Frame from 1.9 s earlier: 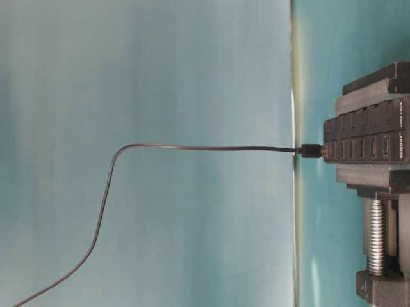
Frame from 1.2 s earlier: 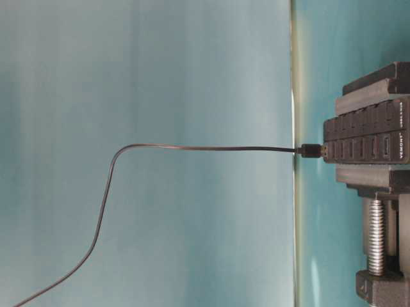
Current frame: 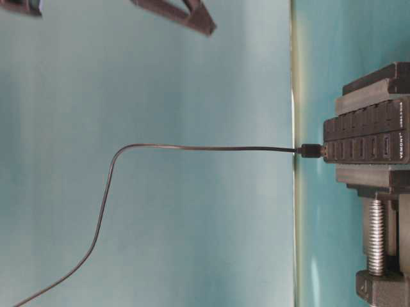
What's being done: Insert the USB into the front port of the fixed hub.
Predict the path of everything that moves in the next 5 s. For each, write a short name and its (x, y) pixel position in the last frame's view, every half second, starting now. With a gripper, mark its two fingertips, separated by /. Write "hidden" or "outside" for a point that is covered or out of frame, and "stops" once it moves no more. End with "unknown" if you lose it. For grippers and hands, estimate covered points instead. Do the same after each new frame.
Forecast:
black USB cable plug: (313, 151) (313, 151) (313, 151) (313, 151) (313, 151) (313, 151) (313, 151) (313, 151) (312, 150) (283, 148) (263, 146)
black robot gripper: (213, 31)/(211, 30) (236, 74)/(234, 74) (270, 113)/(269, 113) (283, 124)/(284, 122) (296, 135)/(298, 132) (309, 146)/(312, 141) (308, 151)/(311, 146) (308, 155)/(310, 152) (307, 154)/(308, 152) (275, 152)/(276, 150) (253, 150)/(255, 148)

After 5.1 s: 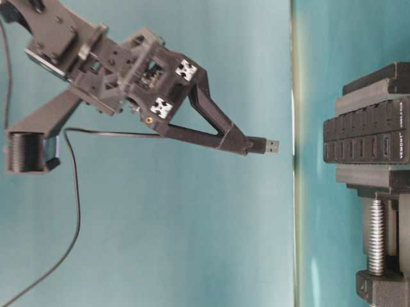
black USB cable plug: (260, 145) (273, 146) (304, 145) (335, 147) (356, 147) (363, 146) (370, 146) (372, 147) stops
black robot gripper: (249, 150)/(251, 148) (261, 151)/(263, 148) (293, 151)/(292, 148) (325, 153)/(323, 150) (347, 152)/(343, 150) (354, 152)/(350, 150) (363, 152)/(359, 149) (367, 153)/(363, 150) (372, 152)/(368, 150) (375, 153)/(368, 150) (387, 148)/(367, 147)

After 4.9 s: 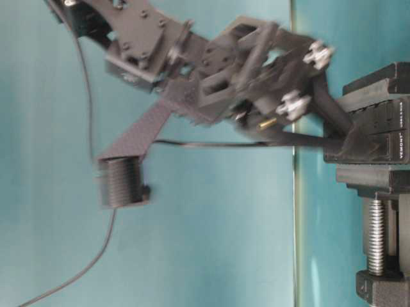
black robot gripper: (382, 152)/(363, 151) (409, 125)/(391, 129) (392, 129)/(364, 133) (352, 128)/(328, 130) (335, 124)/(309, 127) (325, 122)/(299, 126) (320, 120)/(294, 125) (323, 115)/(297, 121) (327, 113)/(300, 119) stops

